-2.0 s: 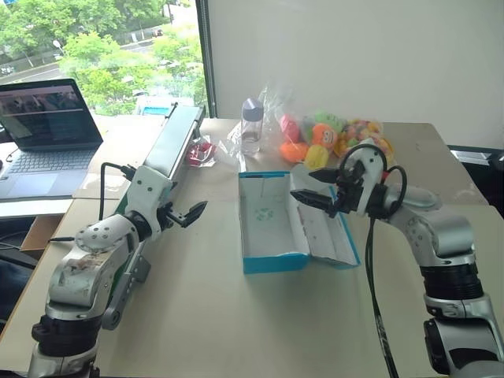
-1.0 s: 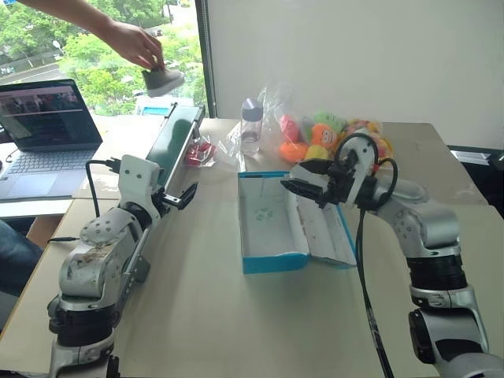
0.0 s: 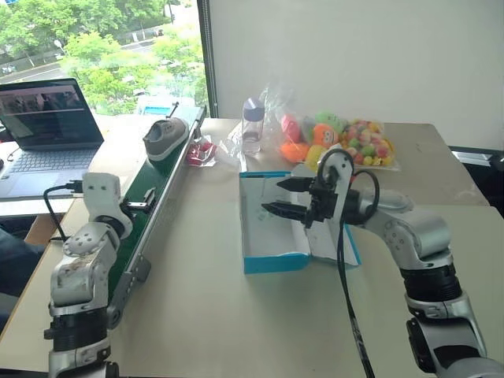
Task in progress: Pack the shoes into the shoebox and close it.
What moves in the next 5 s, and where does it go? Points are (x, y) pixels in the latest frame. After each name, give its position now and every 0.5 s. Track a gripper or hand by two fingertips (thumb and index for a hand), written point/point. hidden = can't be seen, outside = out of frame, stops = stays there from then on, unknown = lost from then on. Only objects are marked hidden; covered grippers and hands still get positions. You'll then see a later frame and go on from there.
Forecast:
grey shoe: (165, 139) (151, 161) (137, 186) (158, 177) (237, 134) (255, 158) (272, 182) (288, 207) (302, 228) (306, 230) (295, 228)
blue shoebox: (293, 220) (293, 220) (293, 220) (293, 220) (293, 220) (293, 220) (293, 220) (298, 221) (306, 226) stops
left gripper: (119, 183)/(155, 187) (96, 194)/(133, 201) (108, 200)/(138, 209) (144, 188)/(160, 198) (215, 150)/(236, 161) (220, 166)/(241, 181) (225, 182)/(247, 201) (228, 192)/(251, 213) (234, 196)/(257, 216) stops
right gripper: (261, 205)/(276, 183) (261, 204)/(276, 182) (263, 204)/(278, 182) (262, 193)/(276, 175) (252, 151)/(260, 149) (261, 168)/(268, 164) (271, 185)/(277, 180) (282, 205)/(287, 198) (296, 224)/(301, 218) (297, 224)/(302, 218) (278, 235)/(282, 215)

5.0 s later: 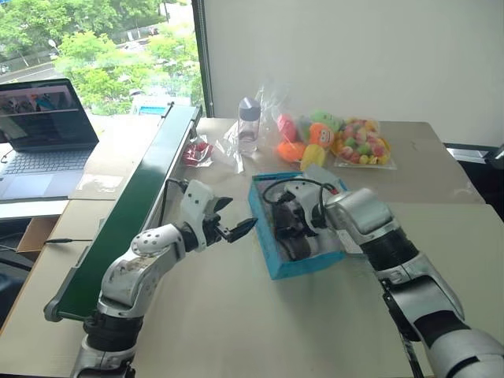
grey shoe: hidden hidden hidden hidden (64, 84) (153, 102) (166, 122) (154, 143) (140, 170) (138, 189) (172, 165)
left gripper: (233, 198)/(257, 218) (200, 177)/(228, 193) (127, 192)/(162, 198) (106, 209)/(143, 211) (105, 201)/(144, 203) (115, 192)/(153, 194) (116, 189)/(154, 191) (106, 181)/(143, 183) (106, 180)/(142, 182) (116, 187)/(136, 189) (152, 166)/(165, 169)
right gripper: (278, 235)/(282, 215) (256, 188)/(273, 169) (247, 188)/(261, 166) (234, 189)/(248, 163) (238, 192)/(252, 169) (242, 183)/(259, 162) (240, 178)/(258, 158) (238, 176)/(256, 156) (236, 177)/(253, 155) (234, 180)/(252, 158) (232, 163)/(252, 149)
human hand: outside outside outside outside (65, 54)/(80, 55) (152, 76)/(162, 75) outside outside outside outside outside

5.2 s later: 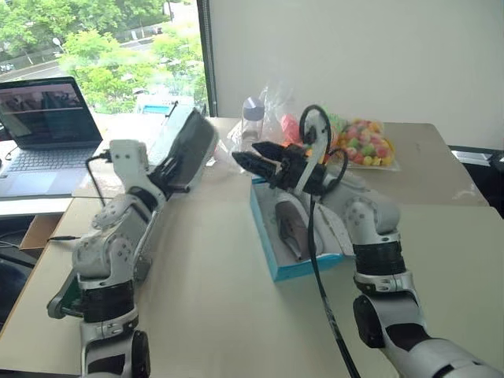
grey shoe: (190, 151) (232, 138) (269, 132) (279, 129) (289, 171) (286, 211) (277, 223) (274, 226) (272, 227) stops
left gripper: (169, 155)/(180, 158) (209, 143)/(219, 148) (248, 138)/(257, 143) (238, 157)/(251, 163) (230, 178)/(244, 186) (227, 188)/(241, 197) (227, 187)/(241, 196) (232, 189)/(245, 199) (242, 192)/(254, 206) (252, 198)/(262, 216) (250, 195)/(258, 221)
right gripper: (232, 154)/(252, 144) (247, 138)/(262, 135) (257, 128)/(266, 125) (272, 126)/(279, 123) (281, 164)/(287, 161) (279, 203)/(284, 199) (269, 219)/(273, 211) (279, 221)/(284, 211) (318, 209)/(325, 202) (352, 220)/(359, 215) (348, 248)/(355, 246)

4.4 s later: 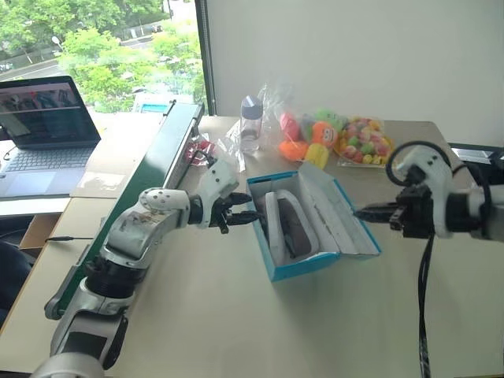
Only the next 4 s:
blue shoebox: (307, 221) (306, 221) (306, 220) (314, 214) (310, 198) (289, 218) stops
left gripper: (252, 198)/(263, 215) (250, 195)/(259, 220) (248, 192)/(254, 225) (245, 192)/(252, 224) (245, 200)/(254, 232) (232, 201)/(244, 231) (222, 200)/(236, 229) (222, 197)/(238, 225) (224, 193)/(241, 220)
right gripper: (353, 214)/(360, 209) (349, 243)/(356, 239) (345, 271)/(351, 270) (354, 232)/(361, 229) (373, 161)/(380, 160) (288, 179)/(295, 176) (266, 197)/(271, 191) (279, 198)/(285, 189) (291, 194)/(299, 181)

